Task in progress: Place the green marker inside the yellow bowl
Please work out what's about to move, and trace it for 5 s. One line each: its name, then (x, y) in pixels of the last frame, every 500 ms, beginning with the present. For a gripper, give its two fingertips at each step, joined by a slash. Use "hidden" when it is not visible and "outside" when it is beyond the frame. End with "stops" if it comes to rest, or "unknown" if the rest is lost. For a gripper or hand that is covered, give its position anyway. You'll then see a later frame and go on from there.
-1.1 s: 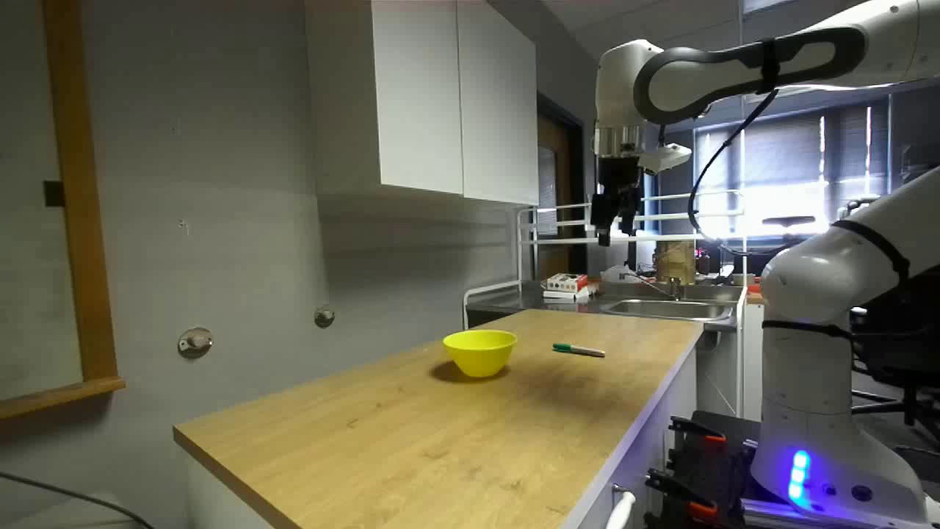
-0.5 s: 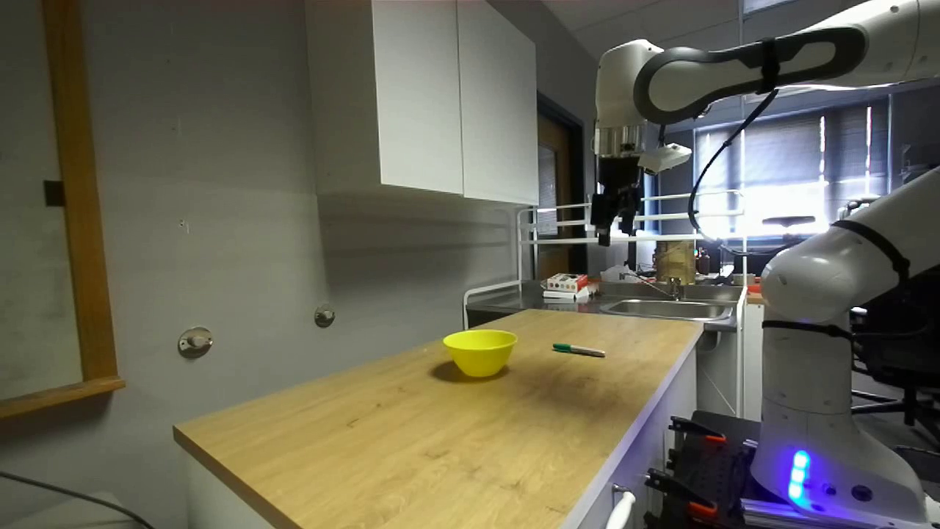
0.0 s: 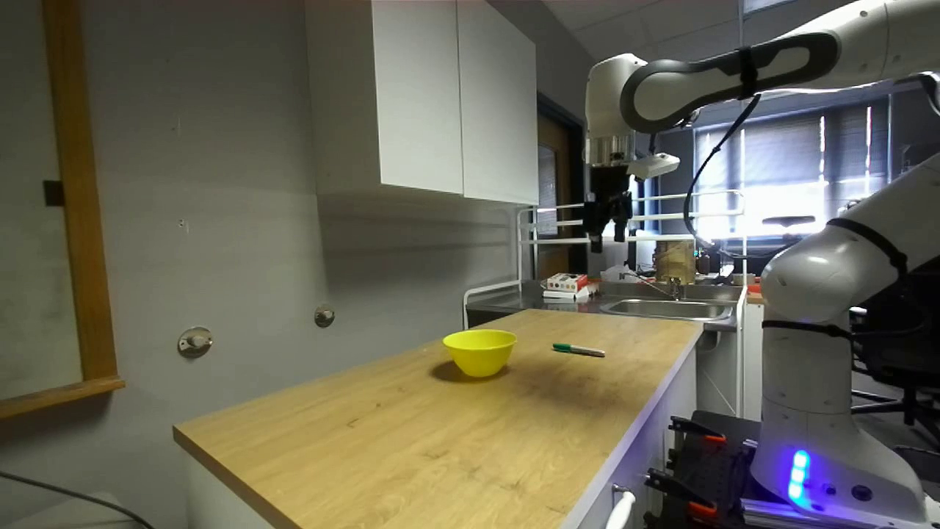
green marker: (579, 350) (579, 350) (579, 350) (579, 350) (579, 350) (579, 350) (579, 350) (579, 350) (579, 350) (577, 347) (566, 324)
gripper: (618, 240)/(597, 250) (594, 259)/(571, 267) (577, 277)/(555, 286) (595, 292)/(573, 301) (607, 299)/(587, 307) (602, 312)/(588, 319) (577, 323)/(565, 328) (582, 339)/(570, 344) (582, 348)/(574, 351) (577, 347)/(575, 348) (568, 326)/(564, 327)

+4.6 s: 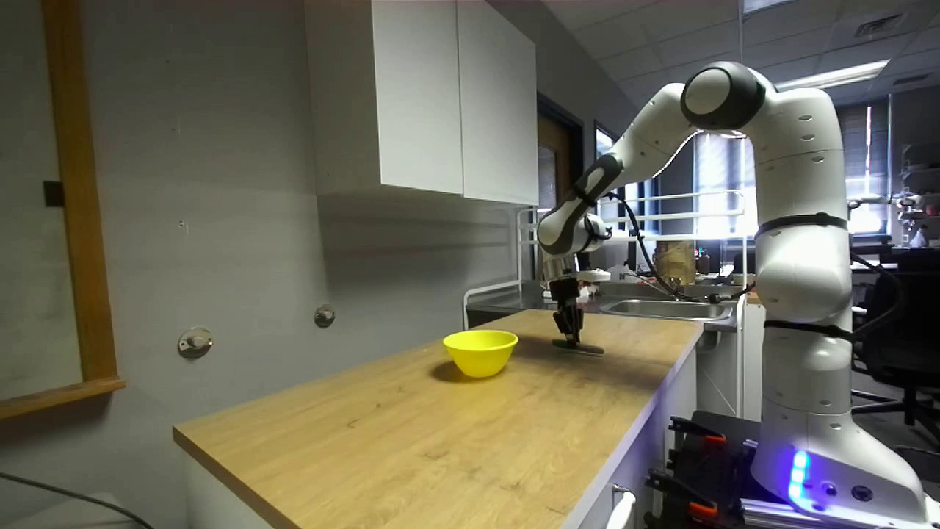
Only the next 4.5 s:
green marker: (577, 347) (563, 318) (538, 308) (512, 300) (486, 292) (486, 306) (485, 320) (481, 336) (475, 349) (477, 348)
gripper: (577, 346)/(574, 347) (564, 318)/(560, 319) (526, 279)/(521, 279) (489, 268)/(483, 269) (487, 286)/(480, 287) (495, 304)/(489, 305) (494, 314)/(488, 316) (487, 325)/(477, 328) (496, 319)/(469, 329) (506, 291)/(475, 303)

